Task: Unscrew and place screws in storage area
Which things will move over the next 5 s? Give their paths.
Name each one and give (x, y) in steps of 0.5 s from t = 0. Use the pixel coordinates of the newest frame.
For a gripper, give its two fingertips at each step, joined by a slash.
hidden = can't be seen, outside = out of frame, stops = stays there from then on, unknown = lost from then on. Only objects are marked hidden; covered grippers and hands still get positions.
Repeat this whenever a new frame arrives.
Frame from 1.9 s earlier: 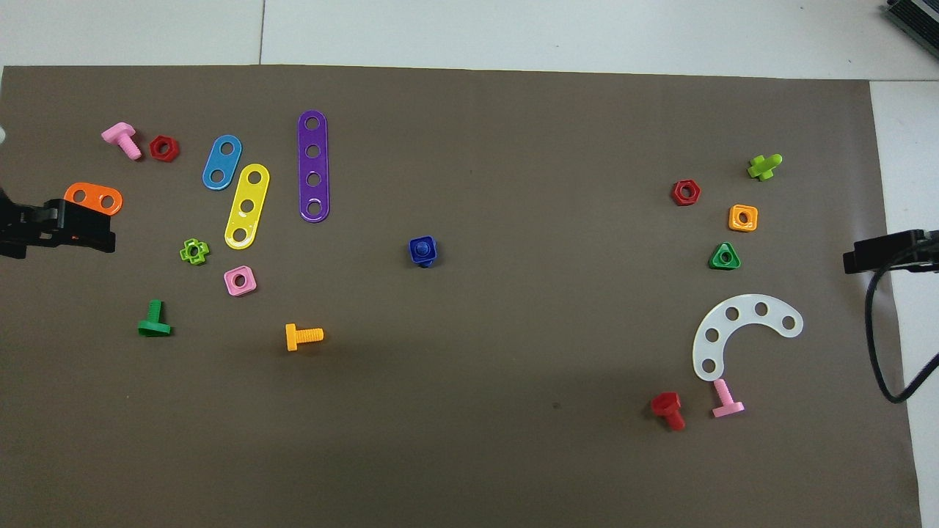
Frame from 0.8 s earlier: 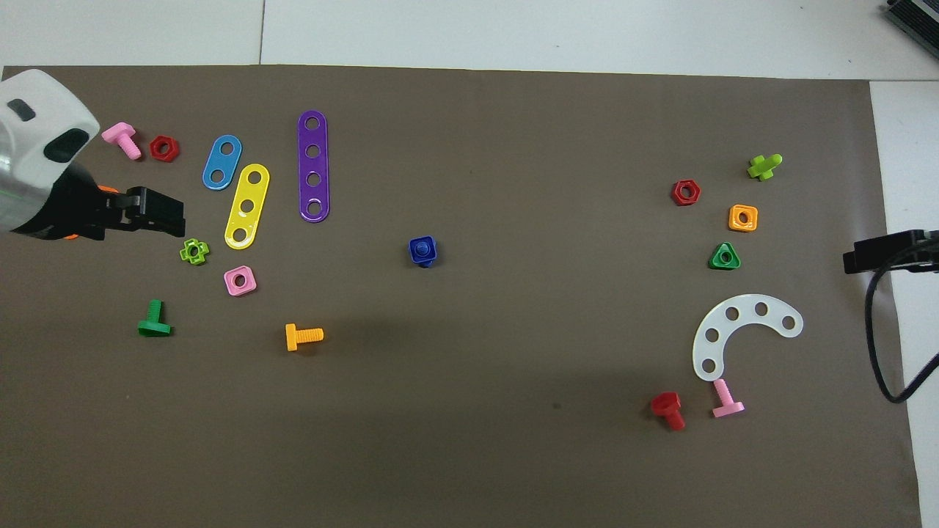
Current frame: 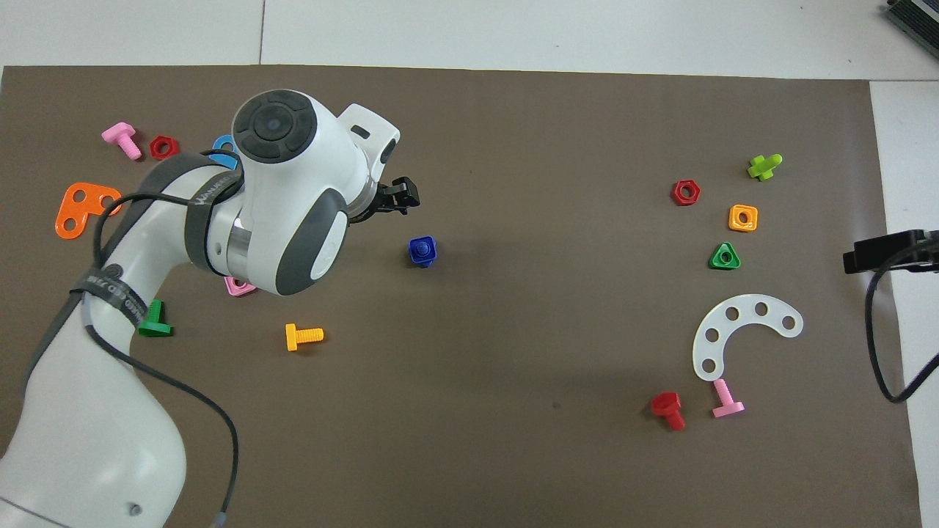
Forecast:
blue square nut: (423, 248) (423, 248) (423, 248) (423, 248) (423, 248) (423, 248) (423, 248) (423, 246) (416, 239) (386, 232) (338, 258)
robot's left gripper: (403, 204)/(351, 217) (419, 211)/(371, 222) (429, 224)/(384, 233) (435, 232)/(394, 240) (435, 239)/(400, 245) (434, 240)/(404, 245) (431, 240)/(407, 244) (433, 238)/(408, 243) (424, 230)/(398, 235) (337, 214)/(310, 219) (320, 256)/(295, 261)

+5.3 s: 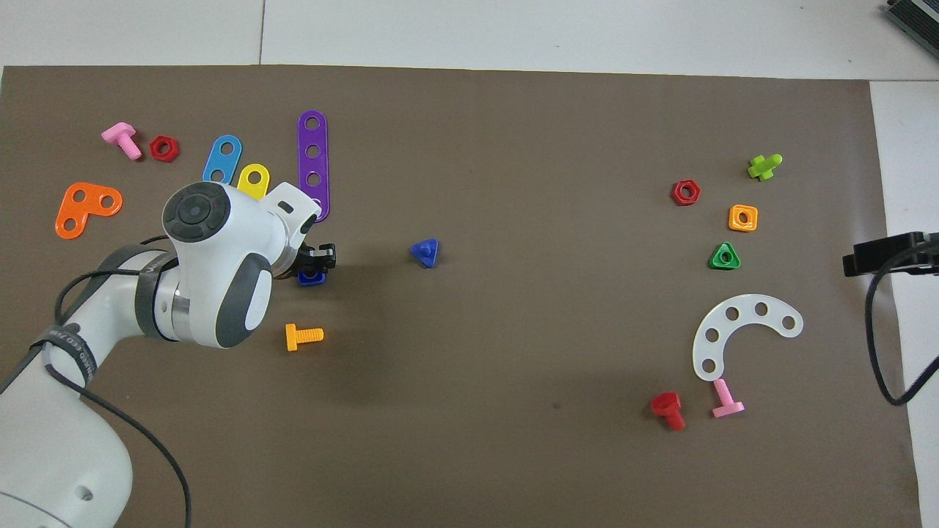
blue triangular-head screw: (424, 254) (424, 254) (424, 254) hidden hidden hidden hidden (604, 197) (680, 249) (676, 260) (676, 260)
robot's left gripper: (320, 263)/(293, 267) (314, 239)/(262, 249) (182, 212)/(123, 222) (119, 218)/(48, 223) (94, 222)/(11, 225) (108, 248)/(23, 249) (113, 253)/(29, 254) (112, 244)/(29, 247) (109, 243)/(26, 246) (106, 232)/(23, 235) (105, 232)/(21, 235)
robot's right gripper: (937, 266)/(853, 267) (770, 229)/(693, 234) (515, 236)/(455, 228) (448, 248)/(398, 246) (439, 247)/(410, 248) (433, 249)/(420, 249) (467, 210)/(456, 209) (652, 205)/(640, 206) (690, 243)/(679, 244) (698, 245)/(668, 248) (799, 213)/(736, 208)

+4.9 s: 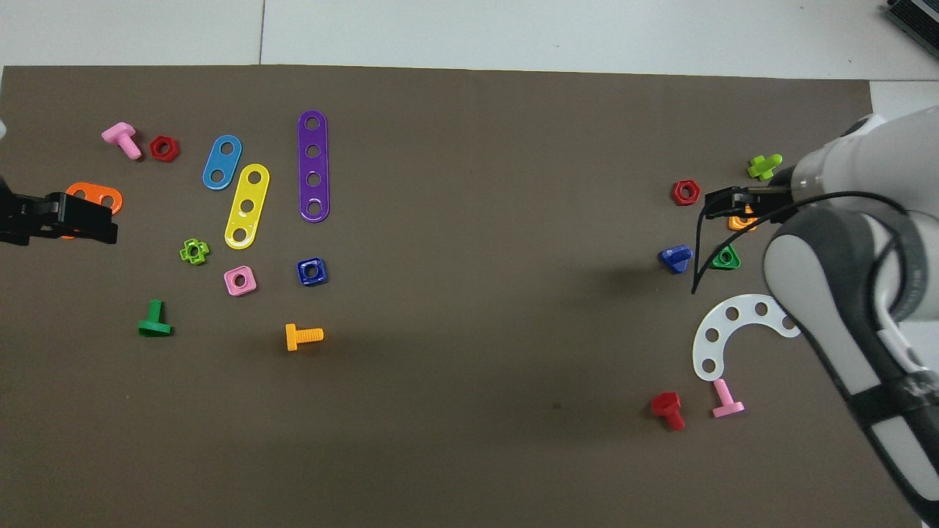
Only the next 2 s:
robot's right gripper: (774, 214)/(714, 211) (914, 246)/(834, 238) (931, 263)/(848, 254) (921, 262)/(838, 255) (920, 263)/(837, 256)

